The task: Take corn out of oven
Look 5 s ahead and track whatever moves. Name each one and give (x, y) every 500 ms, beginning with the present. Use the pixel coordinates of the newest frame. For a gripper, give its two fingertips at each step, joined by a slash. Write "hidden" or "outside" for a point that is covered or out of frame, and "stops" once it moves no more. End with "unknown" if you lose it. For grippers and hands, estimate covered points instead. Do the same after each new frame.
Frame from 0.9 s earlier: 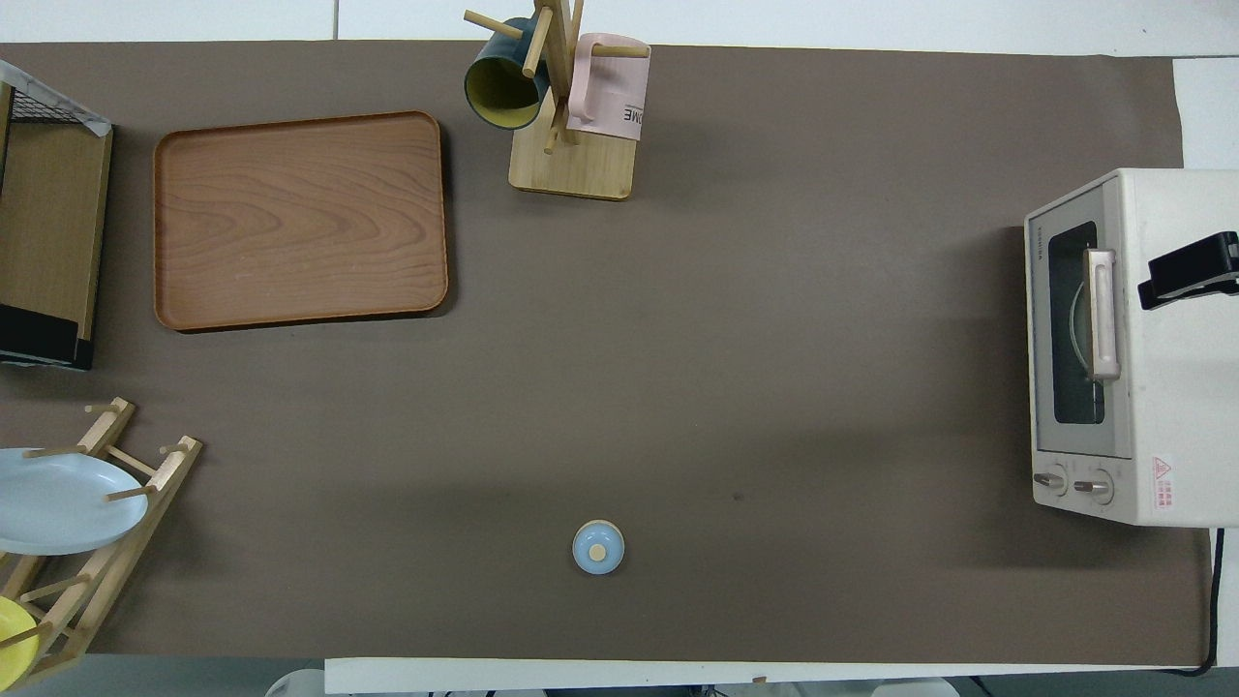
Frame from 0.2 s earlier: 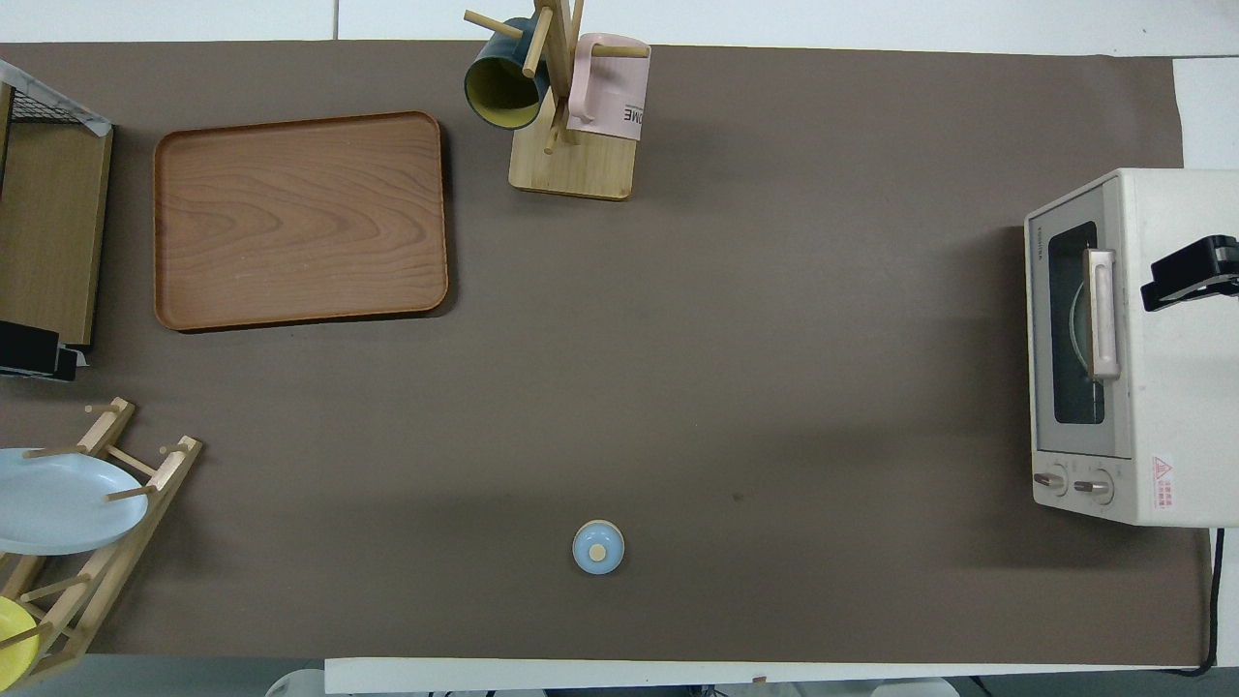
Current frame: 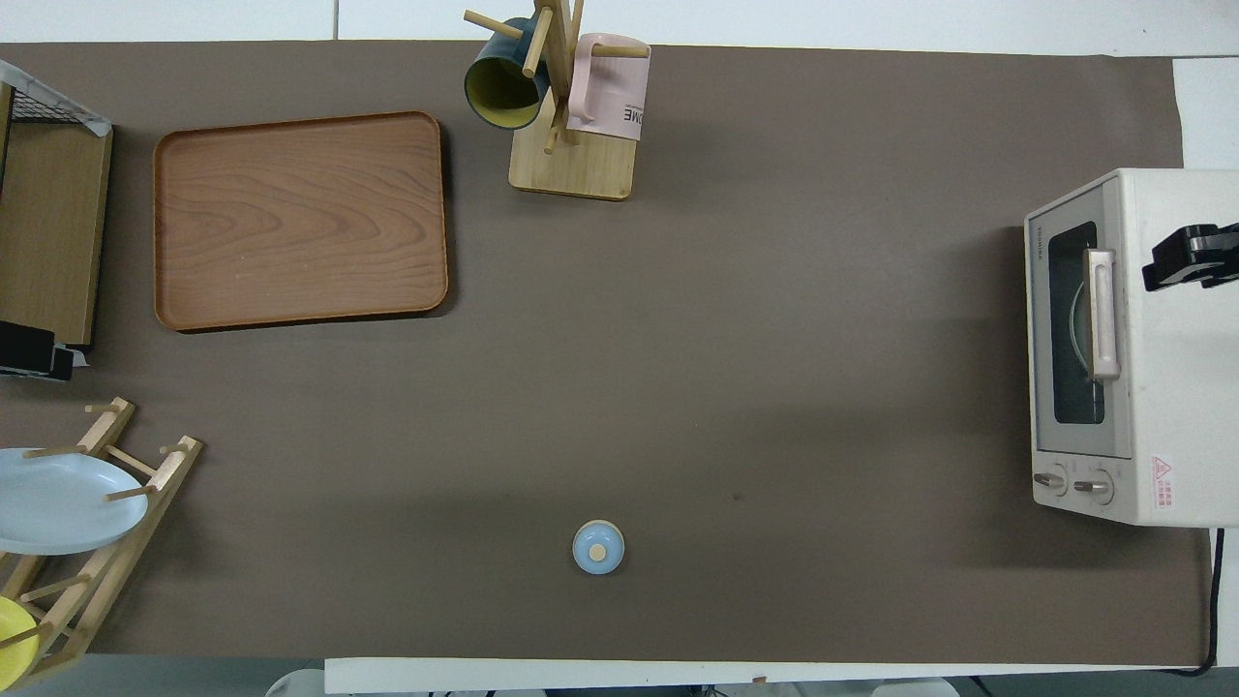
toaster oven door: (1076, 319) (1076, 319) (1076, 319) (1075, 320) (1030, 323) (987, 329) (973, 333) stops
robot's right gripper: (1207, 274)/(1152, 278) (1111, 277)/(1110, 277) (1092, 295)/(1091, 295) (1092, 296)/(1091, 296) (994, 295)/(993, 295) (909, 292)/(908, 292) (850, 279)/(849, 279) (969, 285)/(919, 281) (1005, 316)/(953, 312) (1006, 326)/(990, 327) (921, 305)/(918, 306)

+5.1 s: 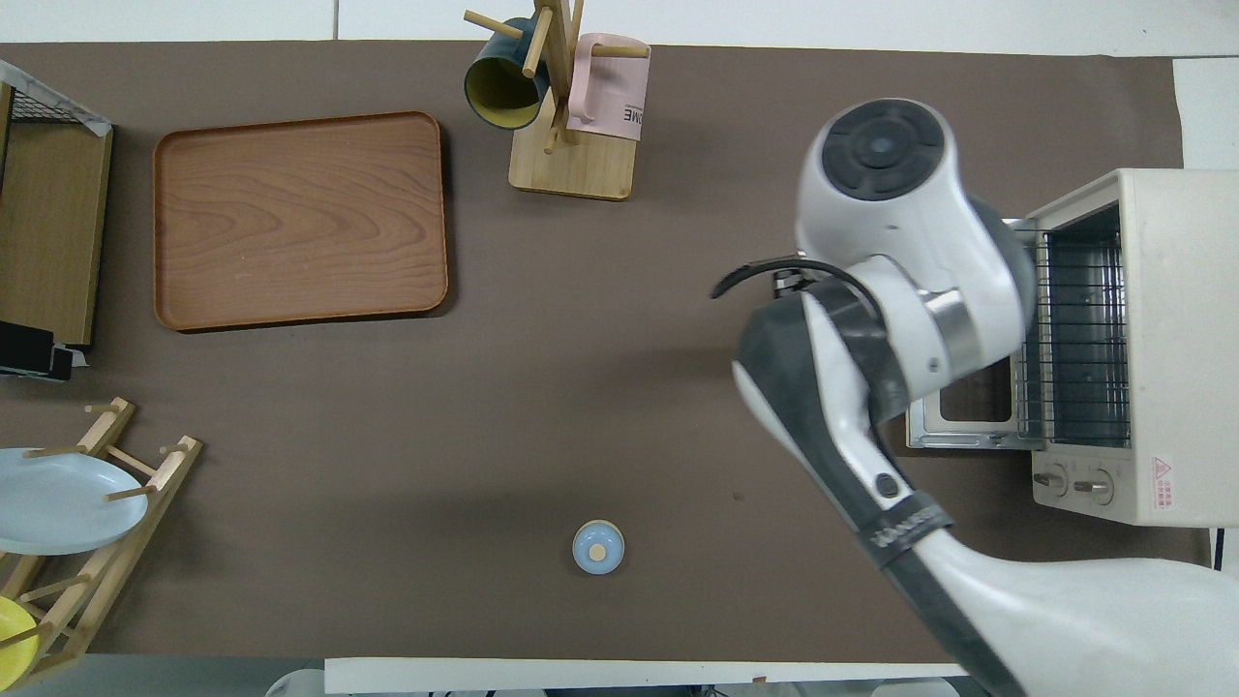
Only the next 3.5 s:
toaster oven door: (972, 333) (972, 333) (972, 333) (972, 333) (972, 333) (972, 333) (977, 332) (1034, 324)
pale green plate: hidden (640, 343) (592, 347) stops
yellow corn cob: hidden (657, 345) (596, 350) hidden (573, 354) (572, 351) (423, 278) (295, 220)
robot's left gripper: (55, 368)/outside (55, 368)/outside (55, 368)/outside (145, 361)/(31, 366) (544, 336)/(471, 353) (581, 319)/(545, 328) (393, 230)/(356, 237) (292, 176)/(233, 181)
robot's right gripper: (844, 302)/(842, 302) (569, 338)/(567, 338) (529, 327)/(513, 323) (624, 256)/(587, 248) (829, 287)/(823, 286) (890, 320)/(889, 320) (903, 316)/(902, 316) (995, 286)/(994, 287)

